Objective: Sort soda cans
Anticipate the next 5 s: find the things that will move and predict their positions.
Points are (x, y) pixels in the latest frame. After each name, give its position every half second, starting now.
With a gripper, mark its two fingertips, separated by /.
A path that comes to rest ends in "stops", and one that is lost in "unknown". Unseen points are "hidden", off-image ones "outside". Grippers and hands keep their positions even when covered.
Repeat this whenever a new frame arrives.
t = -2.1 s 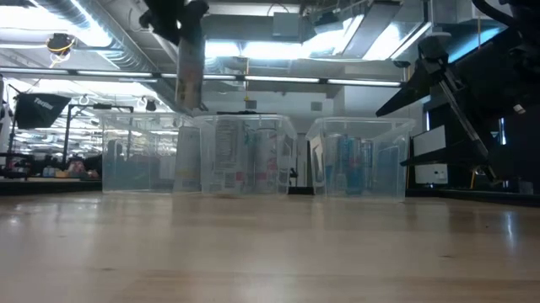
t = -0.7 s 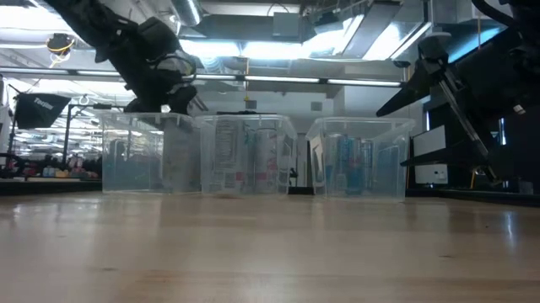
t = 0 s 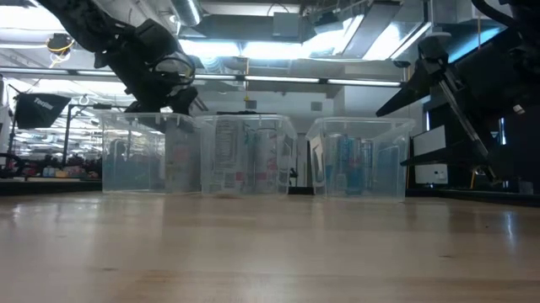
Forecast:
robot's left gripper: (174, 133)/(192, 132) (173, 140)/(193, 140) (175, 93)/(193, 89) (199, 61)/(201, 48) (176, 35)/(178, 16) (94, 68)/(103, 63) (39, 84)/(46, 77) outside outside outside outside

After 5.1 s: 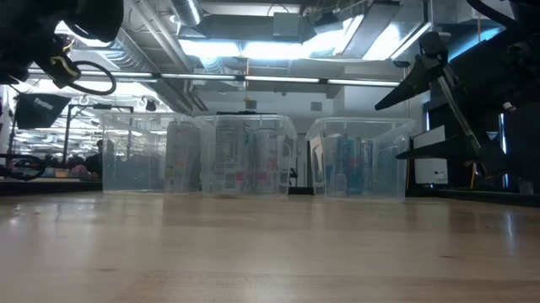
white slim can with yellow band: hidden hidden (11, 137) (49, 136) (56, 137) (58, 137) (58, 137) (58, 137) (58, 137) (58, 137) (66, 130)
robot's left gripper: outside outside (19, 116)/(6, 110) (66, 120)/(51, 114) (74, 122)/(60, 116) (83, 112)/(68, 103) (94, 66)/(93, 50) (83, 80)/(83, 65) (77, 93)/(73, 79) (64, 114)/(58, 105) (72, 107)/(67, 99)

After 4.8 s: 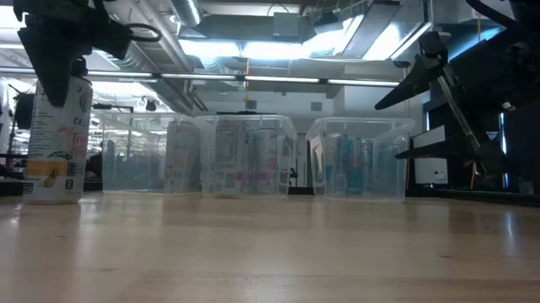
white slim can with yellow band: (58, 137) (127, 68) (146, 51) (154, 88) (159, 116) (160, 139) (160, 154) (165, 157) (169, 157) stops
robot's left gripper: (66, 115)/(61, 108) (119, 59)/(122, 46) (138, 37)/(150, 38) (147, 69)/(158, 74) (156, 99)/(162, 103) (155, 120)/(161, 122) (153, 139)/(159, 142) (154, 141)/(163, 144) (153, 126)/(164, 129) (155, 102)/(163, 102) (128, 69)/(125, 54)

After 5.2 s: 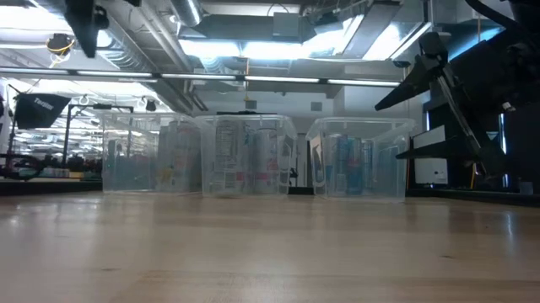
white slim can with orange print: hidden hidden hidden hidden hidden hidden hidden (89, 57) (107, 72) (129, 90) (151, 108)
robot's left gripper: (96, 59)/(91, 40) (48, 38)/(17, 3) outside outside outside outside outside (43, 60)/(32, 46) (143, 31)/(149, 25) (144, 70)/(151, 73) (145, 94)/(151, 99)

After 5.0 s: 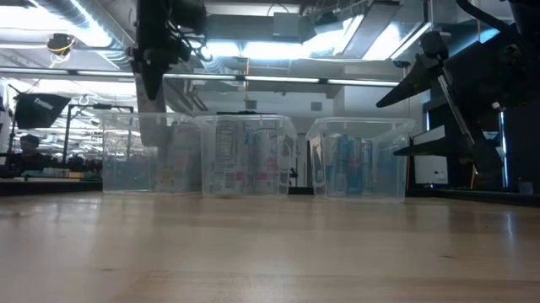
white slim can with orange print: (151, 108) (152, 136) (154, 151) (153, 155) stops
robot's left gripper: (145, 94)/(151, 99) (145, 122)/(150, 126) (146, 136)/(150, 141) (149, 136)/(153, 144) (153, 114)/(158, 120) (180, 69)/(183, 62) (182, 54)/(181, 54) (167, 57)/(167, 57) (157, 67)/(157, 67) (155, 82)/(155, 81) (146, 72)/(145, 71)
robot's right gripper: (393, 152)/(377, 108) (393, 160)/(376, 115) (393, 160)/(376, 115) (393, 160)/(376, 115) (393, 160)/(376, 115) (392, 160)/(376, 114) (351, 145)/(335, 108) (362, 84)/(362, 83) (408, 72)/(408, 68) (413, 80)/(412, 76) (412, 77)/(412, 73)

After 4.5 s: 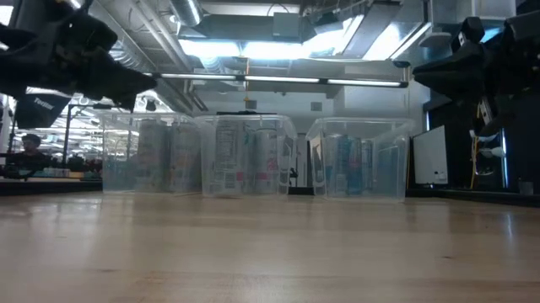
robot's left gripper: (155, 82)/(155, 81) (146, 72)/(145, 71) (141, 74)/(141, 74) (146, 84)/(145, 84) stops

